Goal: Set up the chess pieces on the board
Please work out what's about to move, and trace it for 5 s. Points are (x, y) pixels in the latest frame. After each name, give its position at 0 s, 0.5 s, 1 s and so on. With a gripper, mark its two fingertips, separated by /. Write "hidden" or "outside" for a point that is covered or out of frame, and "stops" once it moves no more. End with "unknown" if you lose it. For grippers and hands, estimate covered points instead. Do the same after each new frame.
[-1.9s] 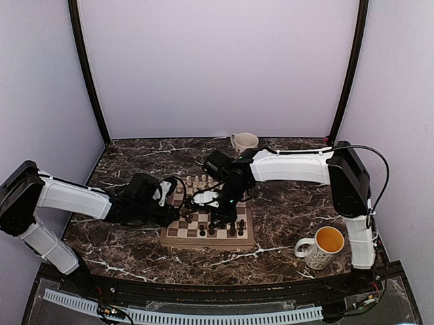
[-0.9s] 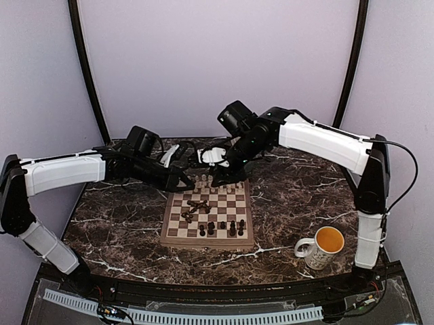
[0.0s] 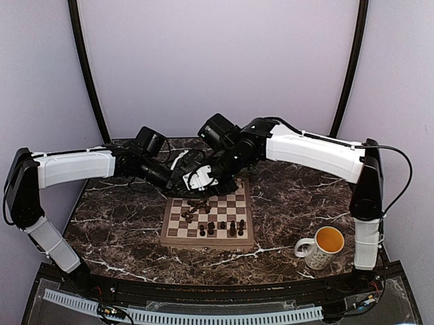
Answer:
dark chess rook: hidden hidden (184, 178) (197, 173) (200, 172) (201, 173) (195, 185) (185, 206) (174, 228) (173, 230) (172, 231)
robot's left gripper: (200, 196)/(202, 196) (194, 193)/(199, 192) (175, 173)/(182, 178) (192, 166)/(199, 173) (200, 167)/(203, 170) (201, 169)/(203, 171) (189, 179)/(191, 181) (177, 205)/(180, 208) (175, 224)/(178, 227) (172, 226)/(176, 230) (171, 226)/(176, 232)
robot's right gripper: (205, 198)/(200, 187) (204, 197)/(202, 191) (208, 182)/(208, 178) (202, 181)/(202, 179) (202, 181)/(202, 179) (202, 181)/(202, 179) (218, 193)/(219, 187) (234, 196)/(236, 190) stops

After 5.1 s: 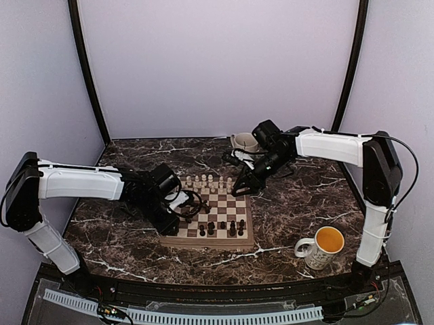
dark chess pawn: (207, 210) (207, 210) (207, 210) (207, 210) (208, 211) (210, 214) (208, 217) (201, 220) (201, 224) stops
robot's left gripper: (170, 225)/(177, 232) (179, 194)/(189, 200) (169, 191)/(179, 191) (165, 192)/(175, 191) (165, 193)/(175, 192) (166, 193)/(176, 192) (166, 193)/(176, 192) (166, 195)/(176, 194) (166, 196)/(175, 195) (167, 196)/(176, 196) (159, 193)/(169, 193)
robot's right gripper: (233, 195)/(235, 188) (233, 189)/(235, 182) (211, 202)/(213, 194) (206, 211)/(208, 204) (207, 212)/(208, 209) (211, 215)/(211, 211) (206, 212)/(206, 209) (201, 222)/(201, 219) (202, 225)/(203, 221) (203, 224)/(203, 218) (199, 210)/(200, 204)

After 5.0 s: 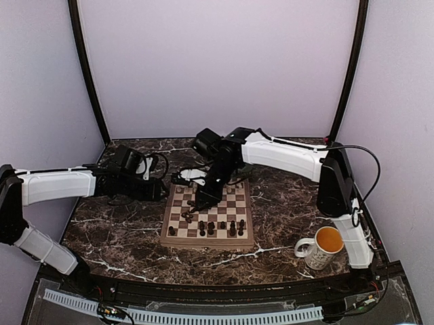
dark chess bishop: (188, 218) (188, 218) (188, 218) (188, 216) (190, 205) (191, 199) (191, 199) (191, 199) (191, 195) (190, 185) (188, 170)
robot's left gripper: (158, 193)/(168, 193) (147, 193)/(157, 192) (146, 196)/(156, 194) (148, 196)/(158, 195) (166, 190)/(173, 188) (181, 194)/(185, 190) (184, 196)/(187, 193) (185, 197)/(188, 194) (188, 197)/(189, 195) (187, 187)/(188, 185) (184, 171)/(185, 168)
robot's right gripper: (197, 210)/(199, 203) (185, 222)/(187, 215) (187, 223)/(189, 216) (187, 220)/(187, 217) (190, 201)/(191, 199) (190, 199)/(191, 197) (191, 200)/(192, 198) (191, 200)/(192, 198) (191, 201)/(193, 198) (213, 172)/(218, 170) (203, 160)/(205, 164)

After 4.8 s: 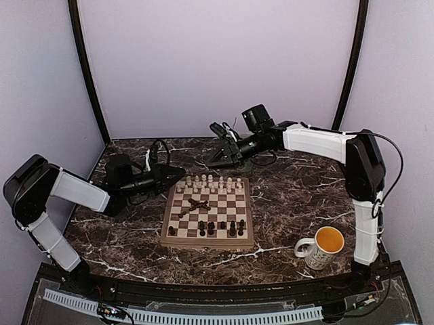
dark chess bishop: (186, 172) (193, 166) (195, 165) (197, 165) (206, 168) (210, 186) (216, 208) (218, 227) (220, 232) stops
robot's left gripper: (184, 174)/(185, 172) (190, 168)/(190, 165) (193, 166)/(193, 163) (193, 167)/(194, 163) (178, 170)/(183, 166) (158, 178)/(167, 175) (157, 179)/(166, 177) (157, 180)/(167, 178) (157, 180)/(167, 178) (158, 181)/(167, 179) (159, 183)/(168, 181)
robot's right gripper: (207, 164)/(210, 167) (199, 163)/(202, 169) (197, 165)/(198, 169) (198, 168)/(198, 170) (204, 169)/(205, 169) (214, 185)/(215, 183) (220, 210)/(220, 207) (221, 228)/(221, 224) (223, 233)/(223, 229) stops

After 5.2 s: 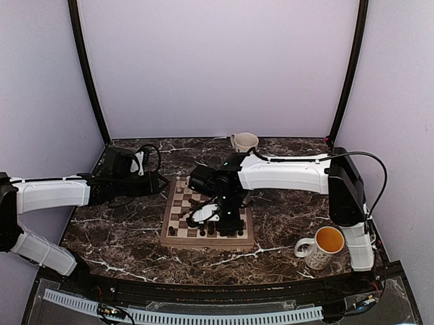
dark chess pawn: (182, 214) (182, 214) (182, 214) (182, 214) hidden hidden (193, 195) (204, 183) (209, 182) stops
robot's left gripper: (159, 184)/(168, 182) (160, 186)/(169, 185) (171, 196)/(179, 198) (176, 210)/(184, 216) (178, 214)/(183, 217) (180, 213)/(183, 215) (192, 186)/(195, 188) (203, 180)/(206, 183) (207, 181)/(210, 184) (207, 183)/(210, 186) (203, 180)/(210, 185)
robot's right gripper: (226, 235)/(225, 228) (224, 230)/(223, 221) (238, 192)/(240, 185) (239, 190)/(241, 183) (239, 191)/(241, 184) (240, 185)/(243, 179) (230, 160)/(233, 156) (215, 170)/(217, 170) (208, 176)/(209, 177) (207, 180)/(208, 180) (209, 181)/(210, 181)

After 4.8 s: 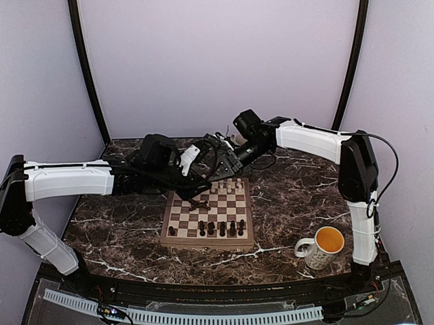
dark chess pawn: (210, 182) (213, 184) (199, 198) (194, 214) (194, 221) stops
robot's left gripper: (206, 182)/(210, 186) (189, 182)/(196, 188) (162, 184)/(171, 189) (146, 176)/(156, 179) (145, 177)/(156, 179) (146, 177)/(156, 179) (146, 178)/(157, 180) (147, 178)/(157, 181) (147, 179)/(157, 182) (151, 182)/(162, 185) (177, 195)/(185, 199)
robot's right gripper: (208, 180)/(208, 180) (213, 183)/(215, 182) (198, 196)/(199, 194) (191, 217)/(192, 214) (193, 223)/(194, 220) (192, 223)/(192, 220) (191, 225)/(193, 220) (191, 226)/(192, 220) (189, 227)/(190, 222) (188, 218)/(190, 211) (230, 187)/(232, 182)

